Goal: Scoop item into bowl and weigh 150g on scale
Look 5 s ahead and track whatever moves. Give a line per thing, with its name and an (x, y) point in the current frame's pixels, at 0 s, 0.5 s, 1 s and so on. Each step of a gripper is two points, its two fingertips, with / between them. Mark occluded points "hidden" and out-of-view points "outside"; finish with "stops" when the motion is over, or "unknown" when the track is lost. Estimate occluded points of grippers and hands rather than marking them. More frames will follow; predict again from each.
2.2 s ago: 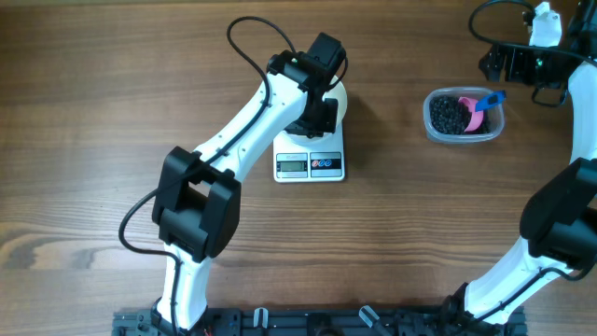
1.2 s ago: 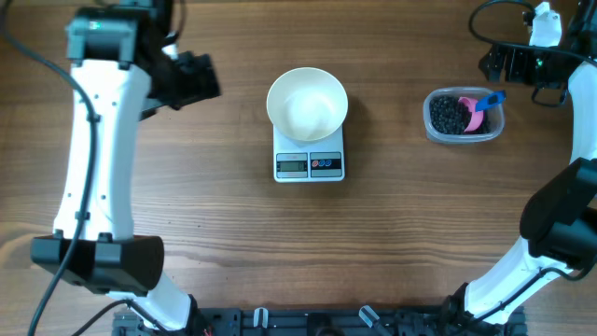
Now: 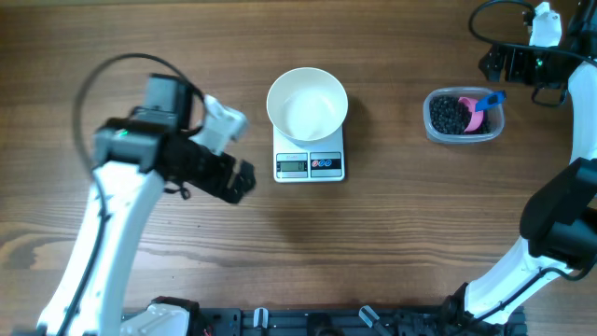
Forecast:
robot's left gripper: (214, 163)/(254, 185) (251, 178)/(280, 205) (256, 162)/(285, 193) (266, 169)/(297, 196) stops
robot's right gripper: (481, 64)/(523, 68) (481, 64)/(523, 68) (481, 64)/(523, 69) (481, 64)/(523, 68) (482, 61)/(524, 65) (489, 67)/(532, 74) (475, 94)/(515, 100) (488, 72)/(531, 77) (491, 88)/(526, 93) (508, 85)/(509, 85) (501, 84)/(515, 86)

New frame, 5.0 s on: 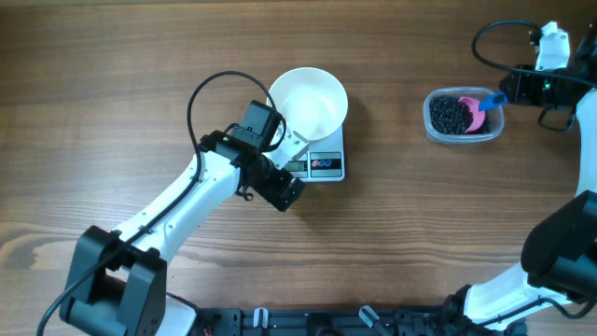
pink scoop with blue handle: (479, 110) (477, 110) (473, 110) (474, 111) (476, 111) (476, 112) (474, 114) (473, 114) (486, 111) (483, 102) (464, 91)
robot's right gripper: (501, 84)/(515, 86) (495, 94)/(502, 95) (478, 87)/(494, 88) (468, 97)/(490, 94) (479, 95)/(483, 94) (486, 107)/(487, 107) (480, 107)/(481, 107) (476, 106)/(477, 107) (502, 115)/(503, 116) (514, 109)/(514, 110) (509, 98)/(509, 99)

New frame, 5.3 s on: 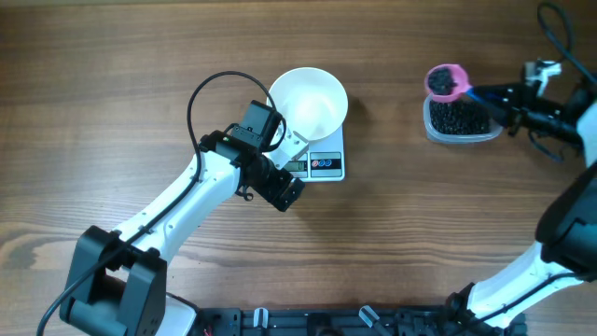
pink scoop with blue handle: (452, 85) (389, 89) (326, 93) (321, 79) (323, 78) (326, 60) (363, 66) (453, 89) (477, 112) (471, 113) (476, 109)
robot's right gripper: (469, 91)/(469, 92) (381, 89)/(381, 90) (343, 92)/(344, 93) (337, 81)/(338, 81) (331, 86)/(332, 85) (339, 75)/(340, 74) (341, 66)/(342, 65) (484, 89)/(485, 89) (476, 117)/(477, 117) (455, 117)/(456, 117) (495, 120)/(495, 121)

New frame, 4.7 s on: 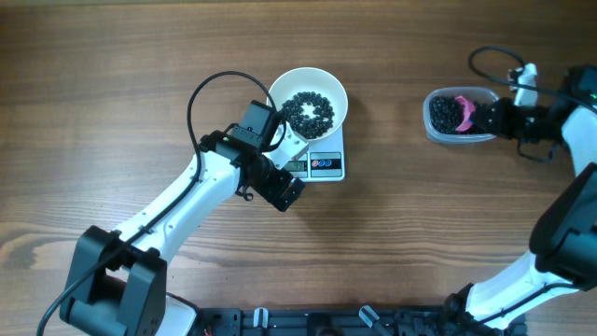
pink scoop with blue handle: (469, 114) (481, 106) (491, 99) (464, 96) (402, 101) (369, 98) (345, 93) (322, 88) (332, 76) stops
robot's right gripper: (471, 117)/(472, 117) (509, 119)/(509, 119) (508, 108)/(508, 109) (487, 104)/(487, 105) (417, 104)/(417, 104) (364, 112)/(364, 112) (339, 94)/(340, 94) (341, 89)/(341, 89) (348, 78)/(348, 77) (341, 83)/(341, 82) (341, 83)/(342, 82)

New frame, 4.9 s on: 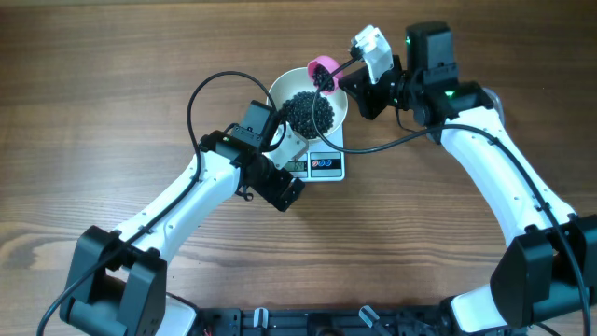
pink scoop with blue handle: (329, 76) (326, 77) (323, 79) (336, 80) (385, 76) (433, 73) (468, 100) (466, 112) (476, 103) (465, 89) (381, 81)
robot's right gripper: (341, 83)/(342, 82) (344, 77)/(345, 76) (338, 88)/(338, 87) (340, 90)/(341, 89) (344, 88)/(345, 87) (433, 72)/(434, 72) (476, 116)/(477, 116) (463, 115)/(464, 115) (500, 113)/(501, 113) (482, 97)/(482, 98) (385, 80)/(386, 80)

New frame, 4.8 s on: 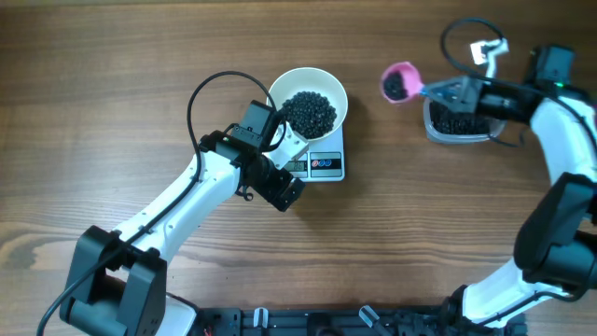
pink scoop with blue handle: (406, 84) (344, 76) (337, 80) (329, 82) (328, 84) (325, 88) (359, 69) (409, 43) (434, 15) (437, 32) (465, 36)
robot's right gripper: (423, 89)/(424, 89) (362, 79)/(363, 79) (343, 88)/(344, 88) (337, 90)/(338, 89) (338, 90)/(339, 89) (329, 92)/(330, 91) (356, 74)/(357, 74) (427, 77)/(427, 77) (438, 28)/(439, 28) (435, 43)/(435, 43) (470, 69)/(471, 69)

